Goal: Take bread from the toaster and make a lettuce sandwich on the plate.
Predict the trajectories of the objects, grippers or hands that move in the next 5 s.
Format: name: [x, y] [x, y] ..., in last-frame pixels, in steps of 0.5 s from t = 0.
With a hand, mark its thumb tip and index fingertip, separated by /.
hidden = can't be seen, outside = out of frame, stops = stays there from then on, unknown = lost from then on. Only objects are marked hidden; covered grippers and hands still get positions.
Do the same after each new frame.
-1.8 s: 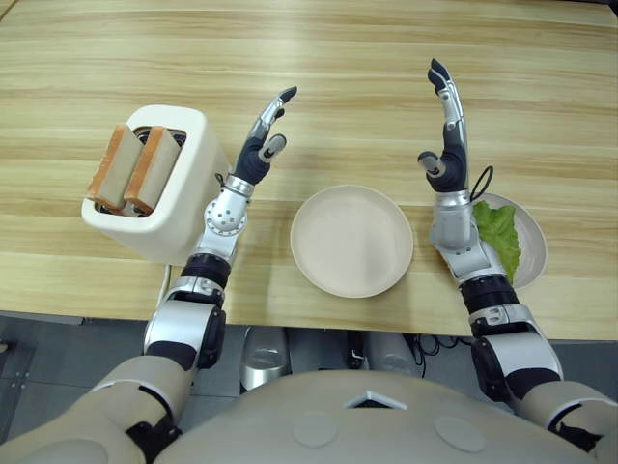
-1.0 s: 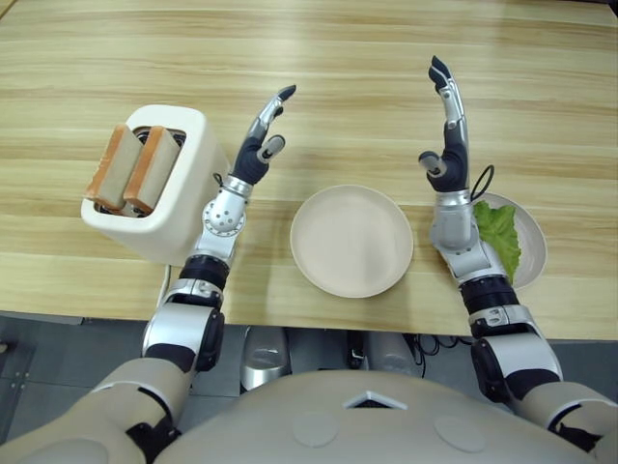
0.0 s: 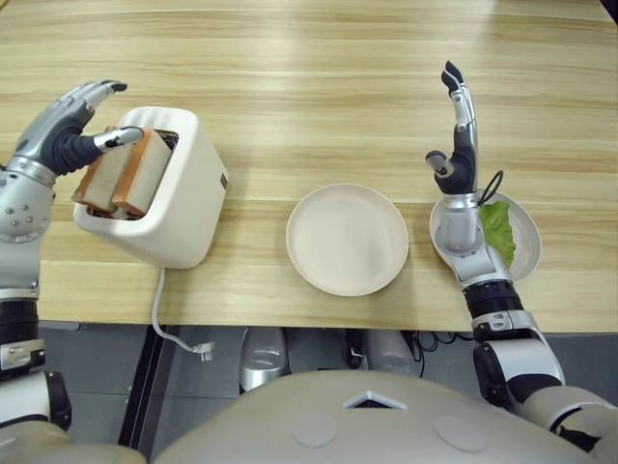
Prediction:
slice of white bread: [108, 176] [110, 176] [111, 176] [114, 159] [135, 139] [231, 152] [326, 164] [357, 217] [351, 244] stops
slice of white bread: [145, 178] [145, 178] [145, 178] [150, 177] [157, 175] stops
green lettuce leaf: [487, 236] [487, 236] [487, 236] [489, 236] [492, 237] [492, 237] [492, 237] [492, 237] [492, 237] [502, 220] [494, 205]
glossy grey dish: [485, 238] [485, 238] [485, 238] [487, 238] [491, 239] [491, 239] [491, 239] [491, 239] [491, 239] [501, 222] [501, 222]
white toaster: [152, 187] [152, 187] [152, 187] [158, 185] [167, 184] stops
left robot hand: [142, 133]/[127, 86] [134, 145]/[118, 109] [125, 157]/[110, 132] [123, 136]/[109, 119] [143, 105]/[131, 91] [235, 116]/[227, 104] [326, 128]/[323, 116] [363, 187]/[359, 179] [357, 213]/[354, 205] [361, 197]/[365, 188] [356, 182]/[364, 168]
right robot hand: [430, 157]/[448, 62] [432, 157]/[450, 63] [434, 157]/[453, 64] [432, 155]/[451, 65] [433, 155]/[451, 67] [457, 159]/[472, 81] [482, 164]/[494, 95] [482, 243]/[490, 192] [482, 255]/[490, 201] [503, 230]/[497, 212] [504, 207]/[501, 194]

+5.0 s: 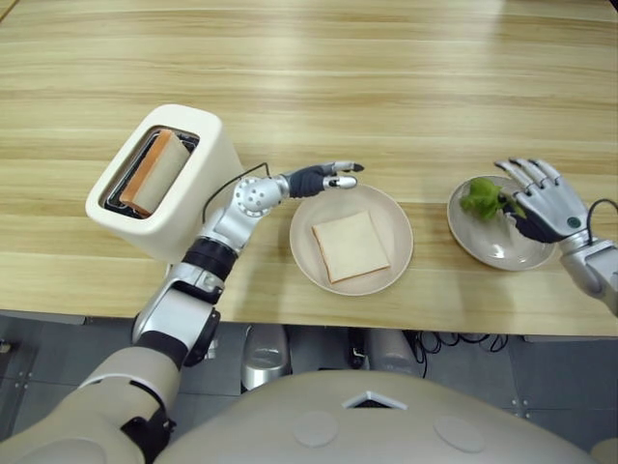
slice of white bread: [157, 175] [157, 175] [157, 175] [152, 177] [148, 179] [148, 179] [148, 169] [117, 99] [199, 74] [281, 141] [356, 227]
green lettuce leaf: [494, 205] [415, 215] [350, 227] [346, 240] [346, 241] [346, 241] [346, 241] [346, 241] [350, 241] stops
left robot hand: [356, 182]/[364, 168] outside outside [229, 100]/[220, 5] [196, 131]/[177, 56] [165, 166]/[145, 119] [160, 161]/[147, 129] [128, 74]/[112, 44] [213, 45]/[203, 16] [295, 114]/[289, 91] [367, 203]/[366, 188]
right robot hand: [504, 207]/[501, 194] [427, 221]/[420, 208] [364, 237]/[353, 224] [356, 270]/[340, 231] [363, 277]/[344, 213] [375, 261]/[359, 191] [381, 250]/[370, 179] [386, 242]/[378, 169] [396, 227]/[393, 150] [415, 209]/[419, 130] [436, 190]/[446, 109]

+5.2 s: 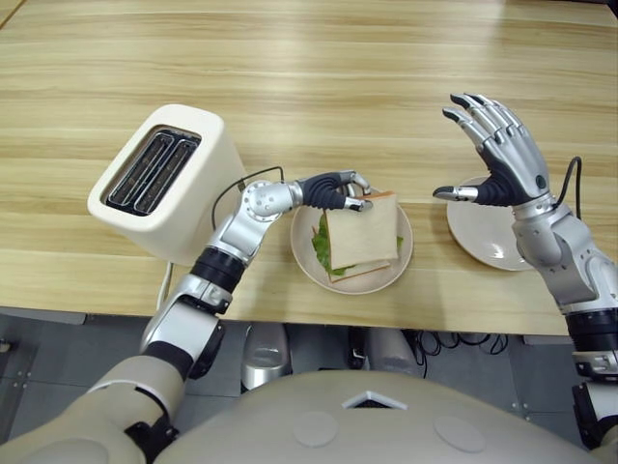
slice of white bread: [351, 246] [351, 246] [351, 246] [351, 246] [351, 246] [351, 246] [349, 246] [343, 236] [344, 198] [340, 166] [346, 156]
slice of white bread: [361, 231] [359, 235] [358, 236] [356, 238] [352, 239] [351, 235] [351, 234] [343, 222] [344, 184] [339, 149] [346, 140]
green lettuce leaf: [351, 242] [351, 245] [353, 246] [353, 245] [351, 244] [351, 242] [349, 240] [341, 229] [343, 192] [338, 159] [344, 150]
large beige plate: [351, 239] [351, 239] [354, 241] [354, 241] [354, 241] [354, 241] [352, 240] [345, 229] [346, 193] [340, 159] [346, 149]
left robot hand: [372, 205]/[369, 191] [362, 209]/[357, 197] [361, 210]/[356, 198] [353, 192]/[348, 176] [335, 124]/[334, 88] [330, 195]/[338, 176] [302, 312]/[310, 310] [306, 300]/[312, 297] [315, 251]/[320, 248] [324, 213]/[329, 210] [265, 155]/[291, 74]
right robot hand: [434, 193]/[442, 111] [426, 238]/[404, 148] [399, 318]/[358, 256] [390, 323]/[355, 266] [387, 313]/[358, 265] [387, 286]/[379, 270] [394, 319]/[380, 307] [377, 313]/[365, 301] [362, 267]/[353, 257] [356, 222]/[349, 212] [424, 190]/[417, 93]

